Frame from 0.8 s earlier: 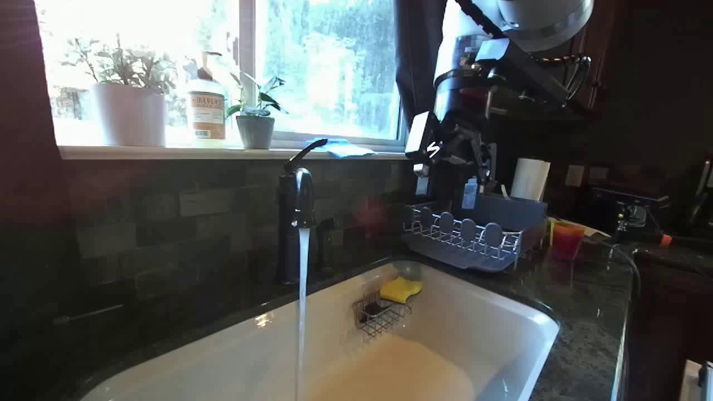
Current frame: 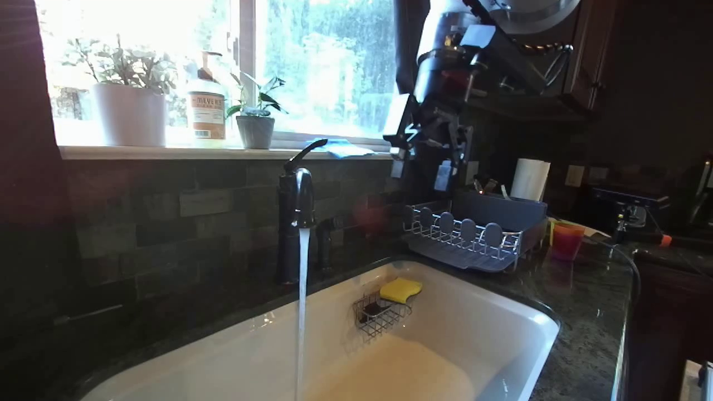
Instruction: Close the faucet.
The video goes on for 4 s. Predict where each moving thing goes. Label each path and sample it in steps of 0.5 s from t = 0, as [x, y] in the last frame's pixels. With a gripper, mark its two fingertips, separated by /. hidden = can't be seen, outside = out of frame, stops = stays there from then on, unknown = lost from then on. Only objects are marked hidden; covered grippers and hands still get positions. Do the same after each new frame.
robot gripper: [397, 176]/[440, 188] [355, 147]/[382, 155] [313, 118]/[324, 123] [312, 135]/[317, 138] [316, 144]/[321, 146] [318, 136]/[322, 139] [319, 129]/[324, 132] [343, 122]/[363, 130] [371, 115]/[407, 129]

